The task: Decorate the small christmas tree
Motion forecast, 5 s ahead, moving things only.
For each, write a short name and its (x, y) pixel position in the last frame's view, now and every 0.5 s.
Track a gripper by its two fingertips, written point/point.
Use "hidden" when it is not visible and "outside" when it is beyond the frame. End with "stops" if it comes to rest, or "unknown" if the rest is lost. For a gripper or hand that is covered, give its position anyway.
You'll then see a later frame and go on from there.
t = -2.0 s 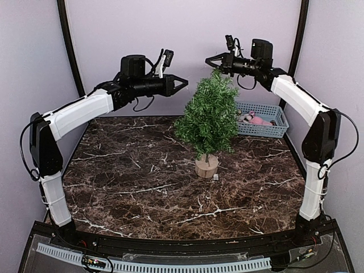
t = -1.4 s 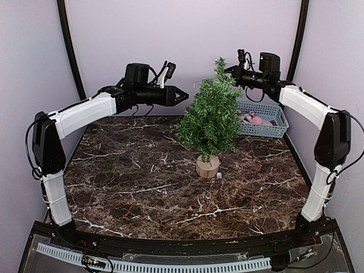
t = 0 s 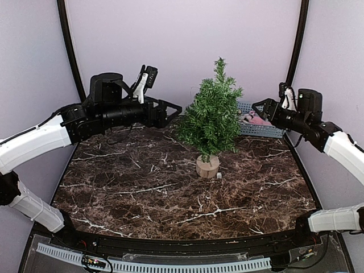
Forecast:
robot's left gripper: (164, 105)/(181, 110) (171, 116)/(188, 119) (165, 133)/(182, 134) (159, 130)/(177, 131) (154, 130)/(171, 129) (150, 132)/(167, 131) (145, 130)/(162, 130) (143, 127)/(159, 129) (159, 130)/(173, 137) (174, 134)/(188, 147) (179, 129)/(193, 146)
robot's right gripper: (253, 106)/(265, 113) (251, 115)/(263, 123) (245, 127)/(255, 134) (226, 140)/(234, 146) (212, 145)/(219, 150) (212, 144)/(212, 144) (240, 129)/(240, 129) (264, 101)/(264, 101) (271, 124)/(271, 124) (245, 153)/(245, 153) (254, 137)/(254, 137)

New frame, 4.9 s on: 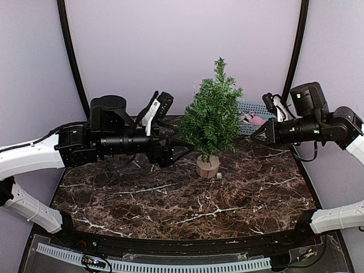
robot's left gripper: (179, 131)/(193, 148) (183, 123)/(196, 142) (194, 124)/(203, 144) (207, 125)/(214, 151) (234, 130)/(236, 162) (238, 125)/(242, 145) (237, 136)/(237, 137) (229, 140)/(229, 141) (224, 137)/(225, 138) (222, 140)/(222, 140) (223, 141)/(223, 141)
robot's right gripper: (251, 138)/(252, 138) (260, 139)/(261, 139) (234, 155)/(234, 155) (228, 151)/(228, 151) (231, 148)/(231, 149) (231, 148)/(231, 148) (237, 141)/(239, 142) (251, 121)/(256, 122) (240, 120)/(243, 119) (236, 120)/(239, 120) (233, 117)/(235, 117)

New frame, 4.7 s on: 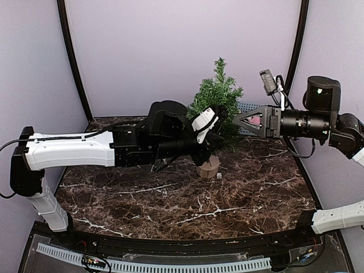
robot's left gripper: (222, 140)/(222, 141) (223, 141)/(223, 141) (209, 134)/(220, 149) (163, 113)/(178, 122) (165, 120)/(180, 127) (176, 116)/(189, 121) (184, 108)/(197, 112) (194, 105)/(207, 109) (196, 107)/(205, 110) (198, 112)/(201, 113) (199, 113)/(200, 113)
robot's right gripper: (234, 120)/(237, 119) (232, 116)/(233, 116) (223, 112)/(223, 112) (200, 100)/(200, 100) (181, 102)/(181, 102) (179, 93)/(180, 93) (187, 82)/(188, 82) (197, 80)/(197, 80) (197, 81)/(197, 81) (202, 83)/(202, 82) (207, 96)/(208, 96)

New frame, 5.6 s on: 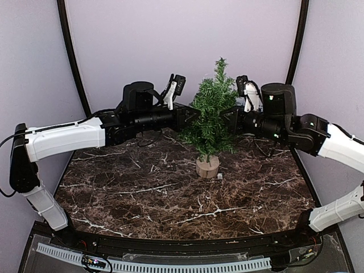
fluffy pink pom-pom ornament: hidden hidden hidden hidden (257, 121) (257, 121) (257, 121) (258, 119) (263, 112) (269, 104) (262, 107)
robot's left gripper: (198, 112)/(198, 112) (196, 113)/(197, 113) (195, 112)/(197, 113) (179, 103)/(193, 111) (166, 101)/(182, 108) (126, 112)/(144, 113) (94, 122)/(111, 123) (92, 122)/(109, 125) (93, 123)/(109, 126) (93, 123)/(109, 125) (99, 123)/(113, 127)
robot's right gripper: (221, 113)/(221, 113) (227, 109)/(228, 109) (224, 115)/(226, 116) (234, 109)/(248, 114) (245, 104)/(263, 112) (267, 109)/(284, 119) (259, 104)/(273, 109) (255, 119)/(266, 123) (259, 123)/(262, 124) (269, 99)/(272, 101) (269, 94)/(272, 95)

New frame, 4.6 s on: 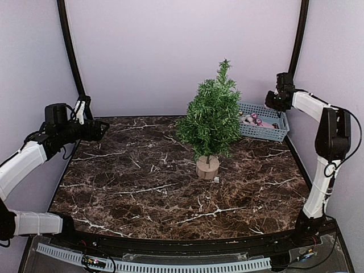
thin wire string lights: (212, 119) (212, 120) (212, 121) (208, 122) (206, 124) (209, 125) stops
fluffy pink pom-pom ornament: (271, 101) (258, 109) (244, 118) (240, 121) (241, 122) (245, 124) (240, 127) (230, 129) (226, 126) stops
robot's left gripper: (93, 122)/(109, 125) (106, 124)/(120, 129) (111, 126)/(124, 132) stops
robot's right gripper: (269, 103)/(272, 104) (261, 98)/(264, 100) (237, 120)/(239, 121) (244, 117)/(246, 118) (239, 125)/(241, 126) (251, 121)/(253, 122) (237, 133)/(239, 134) (229, 131)/(232, 131) (224, 125)/(227, 126) (223, 129)/(226, 130) (222, 130)/(229, 131)

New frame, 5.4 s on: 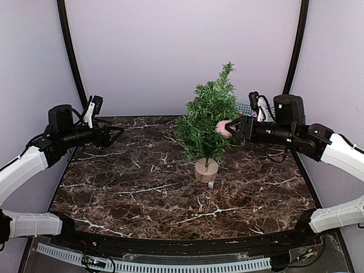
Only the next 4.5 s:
pink flamingo ornament: hidden hidden (264, 125) (264, 125) (264, 125) (262, 125) (261, 121) (271, 104) (274, 98) (263, 118)
robot's left gripper: (112, 123)/(123, 130) (111, 122)/(123, 129) (104, 121)/(119, 127) (102, 128)/(118, 132) (104, 132)/(119, 135) (104, 131)/(119, 135) (104, 131)/(119, 135) (100, 125)/(115, 129) stops
robot's right gripper: (226, 126)/(237, 129) (238, 121)/(246, 124) (264, 93)/(276, 99) (263, 105)/(273, 109) (264, 123)/(274, 126) (256, 126)/(264, 130) (262, 129)/(262, 129) (273, 99)/(274, 99) (275, 91)/(276, 91) (265, 115)/(265, 116)

